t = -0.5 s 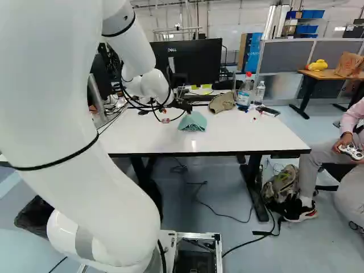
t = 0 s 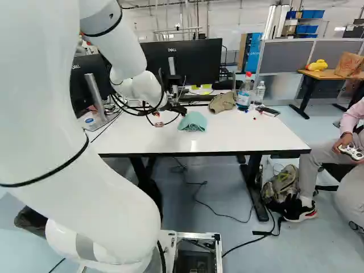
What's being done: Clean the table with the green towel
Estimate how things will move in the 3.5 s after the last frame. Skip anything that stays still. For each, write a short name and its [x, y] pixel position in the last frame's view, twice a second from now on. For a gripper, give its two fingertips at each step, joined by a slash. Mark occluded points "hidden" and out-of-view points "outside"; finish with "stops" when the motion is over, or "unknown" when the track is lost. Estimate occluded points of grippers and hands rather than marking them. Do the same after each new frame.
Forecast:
robot's right gripper: [163, 116]/[185, 117] [159, 118]/[182, 119] [159, 118]/[182, 119] [159, 120]/[182, 121] [159, 123]/[182, 123] [158, 126]/[182, 126] [157, 129]/[181, 129] [156, 130]/[181, 130]

